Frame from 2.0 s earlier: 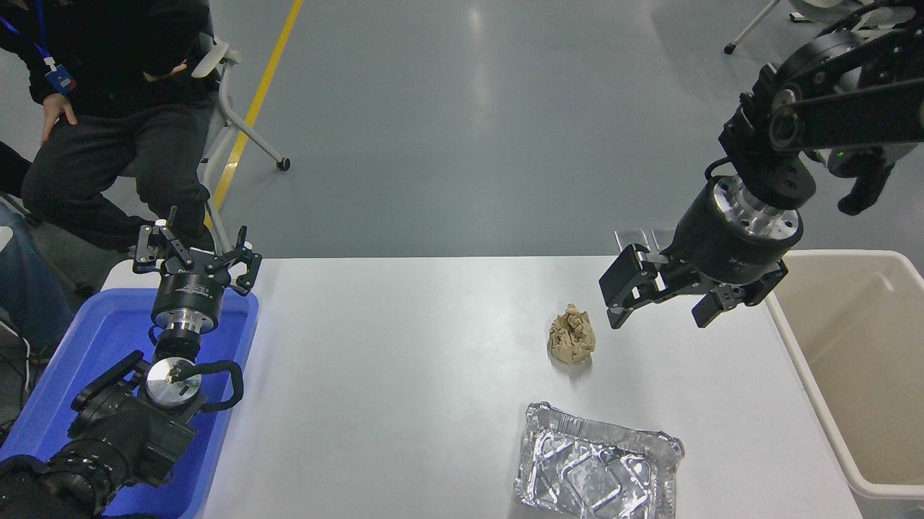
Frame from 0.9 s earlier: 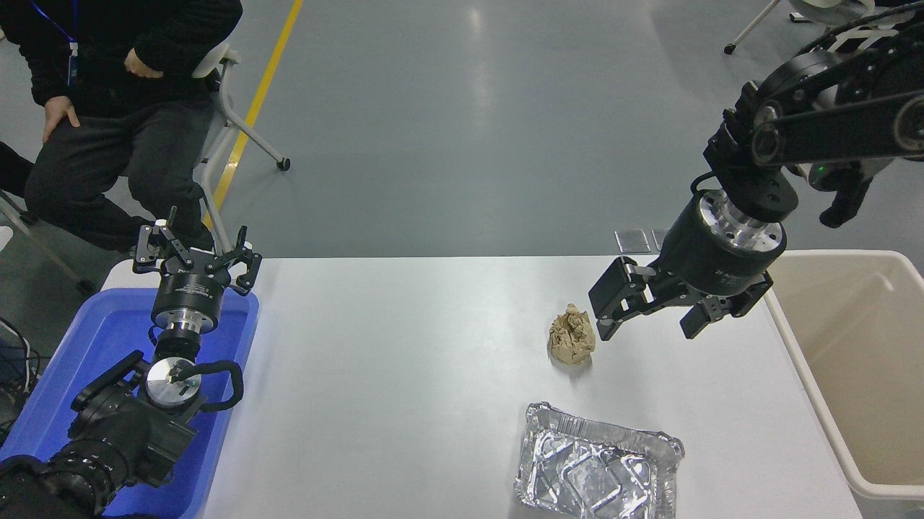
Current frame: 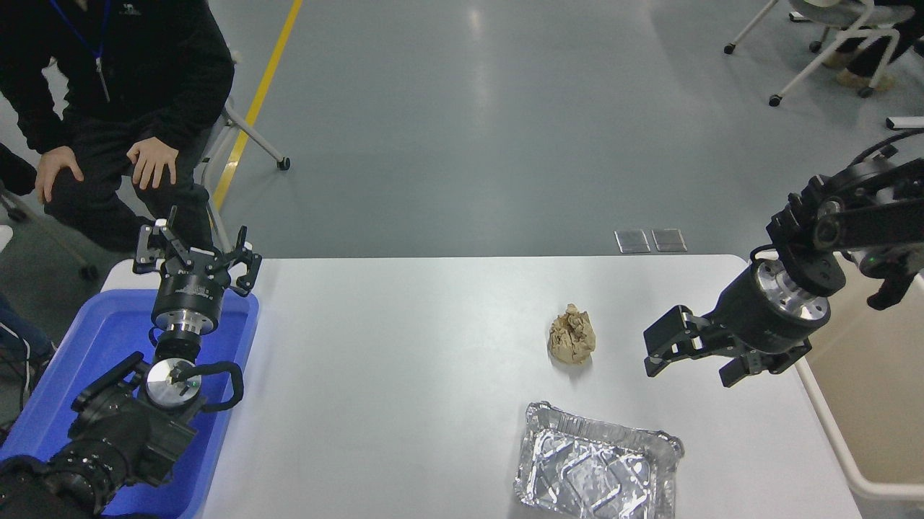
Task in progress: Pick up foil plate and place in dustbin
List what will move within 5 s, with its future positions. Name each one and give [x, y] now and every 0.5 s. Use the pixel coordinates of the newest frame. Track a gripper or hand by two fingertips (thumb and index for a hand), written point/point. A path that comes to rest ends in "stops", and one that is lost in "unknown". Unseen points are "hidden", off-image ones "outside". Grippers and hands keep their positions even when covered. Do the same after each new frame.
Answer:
aluminium foil tray: [598, 466] [598, 466] [598, 466] [598, 466] [598, 466] [598, 466] [607, 468] [655, 424] [723, 357] [772, 319] [847, 187]
human hand on the left: [82, 179]/[48, 202] [101, 223]/[93, 237] [81, 216]/[66, 227] [83, 215]/[68, 225] [84, 213]/[71, 223] [84, 213]/[71, 223] [83, 214]/[70, 224] [83, 216]/[70, 226] [84, 213]/[71, 223] [84, 212]/[71, 222] [91, 196]/[76, 215]
human hand on the right: [129, 159]/[136, 183] [126, 164]/[131, 192] [71, 70]/[65, 82] [56, 9]/[48, 22] outside outside outside outside outside outside outside
robot's right gripper: [655, 369]/[724, 380] [669, 400]/[736, 419] [654, 458]/[719, 476] [642, 474]/[704, 490] [647, 480]/[696, 492] [670, 495]/[670, 495] [676, 491]/[676, 491] [735, 428]/[735, 428] [817, 357]/[817, 357] [877, 316]/[877, 316] outside

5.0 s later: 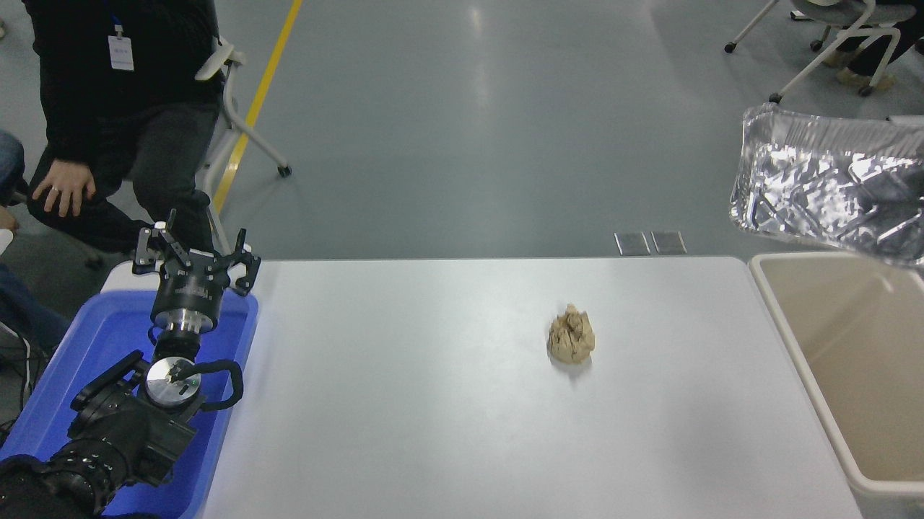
aluminium foil tray: [849, 185] [887, 107] [915, 180] [911, 288] [904, 332] hidden hidden hidden hidden hidden hidden
human hand on the left: [91, 196]/[77, 215] [94, 179]/[105, 195] [88, 182]/[103, 198] [93, 180]/[107, 195] [107, 172]/[113, 183] [106, 161]/[115, 177] [103, 158]/[115, 174] stops
human hand on the right: outside outside outside outside [121, 40]/[108, 58] [119, 122]/[115, 149] [117, 141]/[115, 168] stops
robot's right gripper: outside outside outside outside outside outside [921, 266]/outside [822, 180]/[848, 230] [725, 190]/[773, 221] [678, 220]/[738, 229] [617, 271]/[680, 265]

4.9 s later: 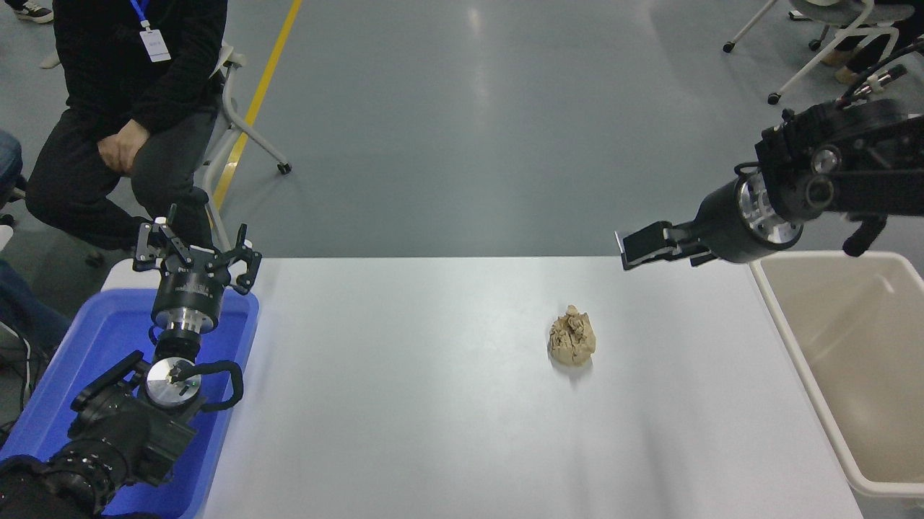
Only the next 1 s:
robot's right gripper: [627, 261]/[690, 258] [570, 311]/[637, 299] [586, 305]/[659, 293]

